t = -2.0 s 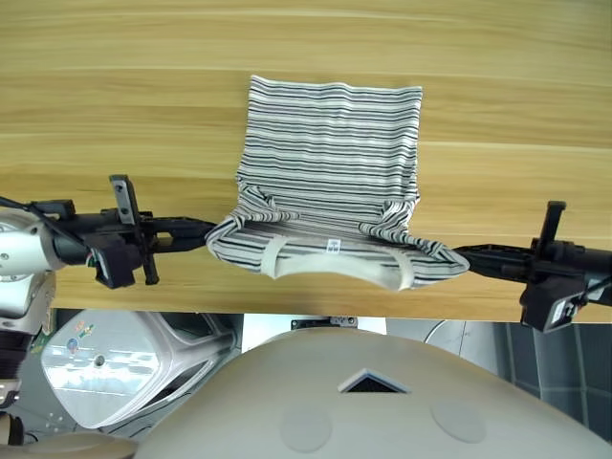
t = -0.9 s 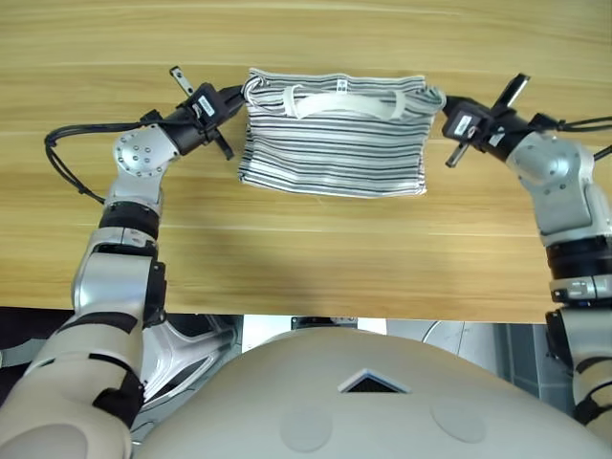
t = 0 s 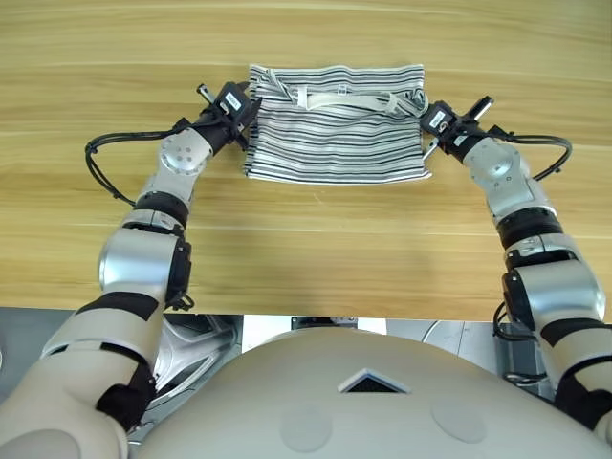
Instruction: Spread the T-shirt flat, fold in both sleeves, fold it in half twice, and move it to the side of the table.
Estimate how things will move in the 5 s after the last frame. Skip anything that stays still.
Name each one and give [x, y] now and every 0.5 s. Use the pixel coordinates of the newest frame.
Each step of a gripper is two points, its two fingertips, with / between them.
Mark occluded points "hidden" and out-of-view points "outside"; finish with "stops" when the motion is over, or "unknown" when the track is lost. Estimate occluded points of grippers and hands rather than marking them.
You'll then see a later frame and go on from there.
striped T-shirt: [338, 124] [338, 124] [340, 127] [344, 138] [345, 156] [347, 174] [347, 181] [347, 181] [347, 181] [340, 190] [333, 202]
left gripper: [247, 83]/[261, 99] [210, 66]/[250, 91] [199, 17]/[234, 26] [254, 45]/[275, 67] [260, 51]/[280, 72] [265, 56]/[285, 76] [268, 60]/[288, 80] [270, 64]/[289, 84] [261, 77]/[279, 101] [262, 84]/[279, 108] [265, 82]/[282, 106]
right gripper: [414, 108]/[419, 103] [415, 91]/[445, 71] [409, 107]/[432, 83] [395, 158]/[397, 152] [364, 151]/[366, 146] [333, 143]/[335, 139] [363, 119]/[366, 115] [434, 83]/[439, 79] [447, 110]/[451, 105] [398, 158]/[399, 155] [355, 188]/[356, 185]

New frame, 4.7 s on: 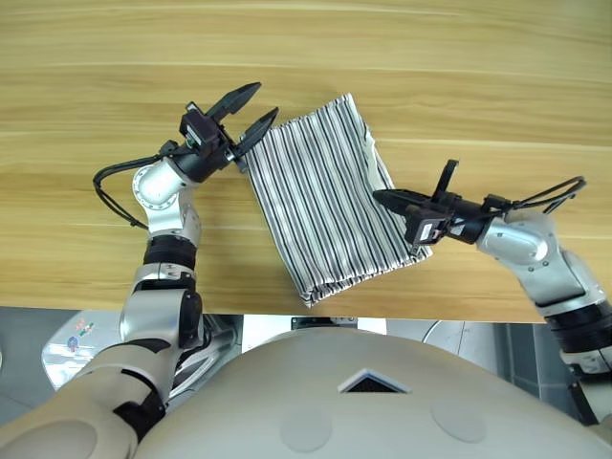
striped T-shirt: [333, 202] [333, 202] [333, 202] [340, 170] [344, 155] [354, 179] [370, 206] [378, 216] [378, 216] [374, 213] [368, 208]
left gripper: [261, 83]/[278, 107] [267, 82]/[284, 106] [273, 81]/[289, 105] [275, 77]/[292, 102] [274, 76]/[291, 101] [274, 77]/[292, 102] [277, 77]/[294, 102] [277, 79]/[295, 103] [277, 82]/[294, 106] [277, 82]/[294, 106] [278, 80]/[298, 114]
right gripper: [373, 195]/[374, 192] [343, 184]/[344, 180] [314, 172]/[315, 168] [327, 134]/[330, 130] [345, 130]/[349, 126] [355, 164]/[357, 160] [372, 180]/[373, 177] [437, 143]/[439, 140] [488, 132]/[491, 127] [435, 171]/[438, 166] [438, 132]/[447, 122]

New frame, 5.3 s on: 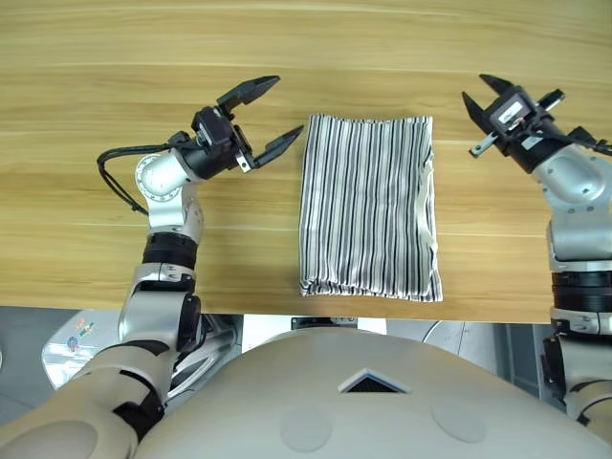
left gripper: [280, 77]/[304, 125] [283, 141]/[291, 191] [286, 204]/[278, 257] [294, 234]/[279, 285] [304, 251]/[286, 300] [319, 247]/[302, 296] [318, 247]/[303, 293] [313, 255]/[303, 282] [309, 263]/[303, 278] stops
right gripper: [462, 92]/[479, 75] [458, 177]/[468, 143] [454, 262]/[456, 212] [431, 291]/[428, 238] [407, 303]/[401, 250] [409, 301]/[402, 248] [434, 299]/[427, 246] [433, 299]/[423, 244] [420, 297]/[409, 246] [426, 287]/[419, 251] [433, 278]/[429, 256]

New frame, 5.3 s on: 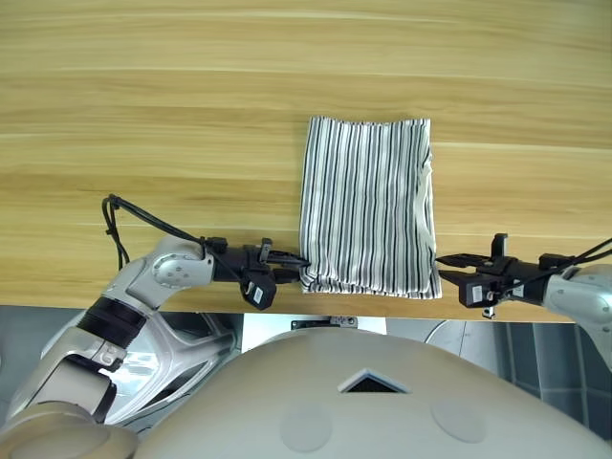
left gripper: [311, 263]/[305, 276] [311, 263]/[305, 276] [312, 264]/[306, 276] [313, 264]/[306, 276] [313, 264]/[307, 276] [314, 264]/[308, 276] [315, 263]/[309, 277] [304, 265]/[297, 283] [290, 266]/[281, 290] [309, 265]/[301, 288] [317, 273]/[313, 285]
right gripper: [437, 273]/[435, 259] [437, 278]/[434, 258] [436, 283]/[433, 257] [436, 289]/[432, 256] [429, 294]/[421, 255] [427, 291]/[419, 268] [434, 277]/[427, 267] [439, 273]/[433, 264] [444, 271]/[437, 262] [441, 271]/[434, 261] [437, 271]/[430, 262]

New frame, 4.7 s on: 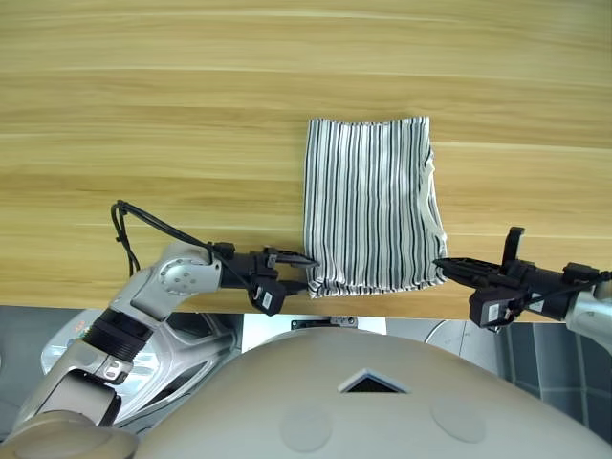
striped T-shirt: [372, 208] [371, 208] [365, 207] [362, 201] [361, 194] [364, 185] [367, 176] [370, 169] [372, 165] [374, 162] [376, 159]
left gripper: [319, 264]/[313, 286] [316, 279]/[314, 284] [308, 259]/[305, 266] [304, 218]/[302, 226] [298, 186]/[298, 198] [289, 169]/[294, 187] [281, 151]/[290, 175] [276, 133]/[292, 164] [278, 112]/[303, 152] [280, 92]/[315, 140] [285, 83]/[325, 135]
right gripper: [439, 271]/[432, 261] [435, 271]/[428, 262] [439, 266]/[432, 257] [437, 249]/[430, 239] [433, 225]/[428, 216] [428, 193]/[426, 184] [423, 161]/[423, 152] [410, 145]/[416, 130] [386, 153]/[403, 122] [362, 161]/[390, 114] [350, 163]/[385, 107]

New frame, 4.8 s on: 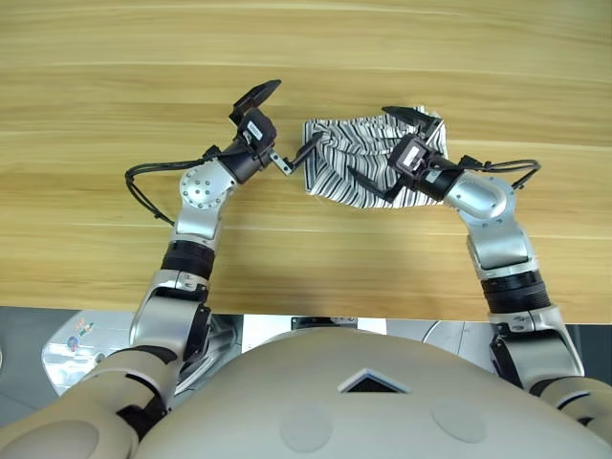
striped T-shirt: [375, 160] [378, 158] [384, 153] [385, 151] [382, 145] [381, 142] [381, 142] [379, 142] [377, 142] [378, 138] [380, 136]
left gripper: [281, 80]/[322, 133] [290, 86]/[329, 138] [294, 90]/[334, 142] [319, 116]/[348, 169] [310, 108]/[324, 162] [312, 96]/[318, 158] [322, 90]/[326, 155] [326, 86]/[328, 147] [326, 82]/[329, 142] [327, 82]/[330, 139] [328, 80]/[331, 137]
right gripper: [347, 166]/[382, 109] [354, 158]/[390, 104] [359, 148]/[399, 99] [354, 140]/[396, 94] [345, 142]/[387, 96] [343, 141]/[384, 96] [342, 140]/[384, 96] [335, 136]/[378, 91] [330, 128]/[373, 82] [343, 115]/[389, 77] [377, 105]/[426, 77]

